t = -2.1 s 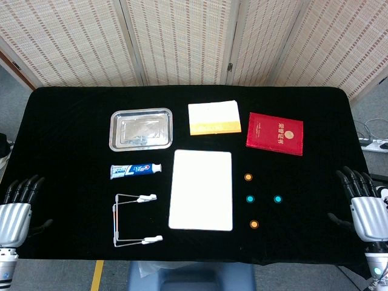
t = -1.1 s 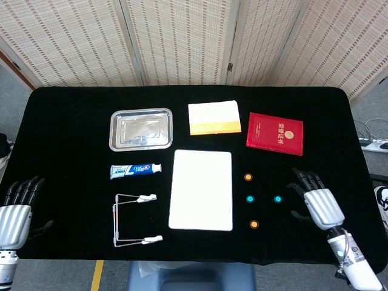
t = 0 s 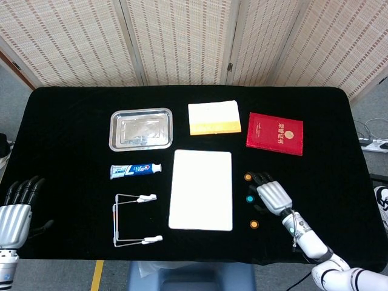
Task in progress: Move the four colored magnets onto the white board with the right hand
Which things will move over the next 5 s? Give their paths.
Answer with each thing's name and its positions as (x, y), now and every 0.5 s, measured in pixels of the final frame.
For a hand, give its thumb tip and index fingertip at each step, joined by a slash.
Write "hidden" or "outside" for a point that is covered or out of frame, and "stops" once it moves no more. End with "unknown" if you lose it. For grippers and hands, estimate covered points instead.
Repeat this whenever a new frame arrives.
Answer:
teal round magnet: (250, 199) (250, 199) (249, 198) (240, 195) (211, 197) (198, 205) stops
left robot hand: (52, 221)/(44, 179) (51, 221)/(43, 180) (50, 222)/(41, 180) (50, 221)/(41, 180) (46, 223)/(36, 182) (45, 224)/(35, 182) (49, 223)/(39, 181) (55, 221)/(46, 179) stops
right robot hand: (255, 206)/(249, 193) (251, 203)/(247, 193) (251, 202)/(246, 193) (242, 199)/(237, 190) (213, 202)/(207, 193) (201, 209)/(189, 195) (224, 201)/(210, 181) (268, 200)/(262, 184) (283, 204)/(278, 191) (281, 204)/(277, 193) (280, 204)/(277, 194)

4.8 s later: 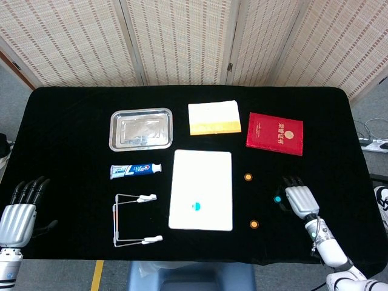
teal round magnet: (278, 199) (276, 198) (243, 201) (216, 205) (210, 207) stops
right robot hand: (280, 204)/(277, 194) (279, 203)/(276, 193) (246, 206)/(241, 196) (221, 210)/(214, 200) (214, 211)/(206, 202) (222, 209)/(209, 190) (250, 217)/(240, 203) (263, 230)/(254, 218) (261, 230)/(253, 219) (259, 230)/(252, 220) (255, 224)/(249, 215)

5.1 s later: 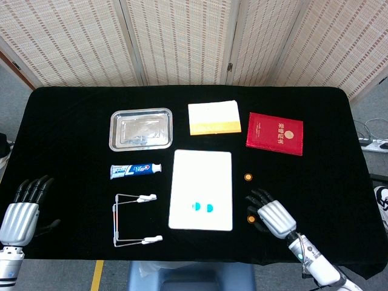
orange round magnet: (251, 219) (220, 197) (203, 185) (197, 182) stops
orange round magnet: (248, 177) (248, 177) (248, 177) (248, 177) (248, 177) (248, 177) (248, 177) (248, 177) (245, 176) (221, 179) (210, 182)
right robot hand: (255, 223)/(249, 214) (224, 201)/(217, 192) (206, 189)/(199, 179) (212, 184)/(205, 172) (239, 182)/(233, 168) (253, 182)/(248, 170) (252, 182)/(248, 172) (250, 182)/(246, 173) (248, 181)/(244, 172) (224, 184)/(218, 175) (212, 187)/(206, 178)

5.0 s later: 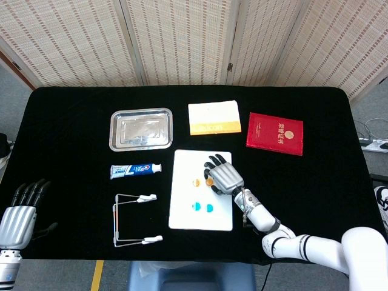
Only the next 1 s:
right robot hand: (212, 187)/(206, 178) (211, 187)/(201, 173) (235, 173)/(227, 151)

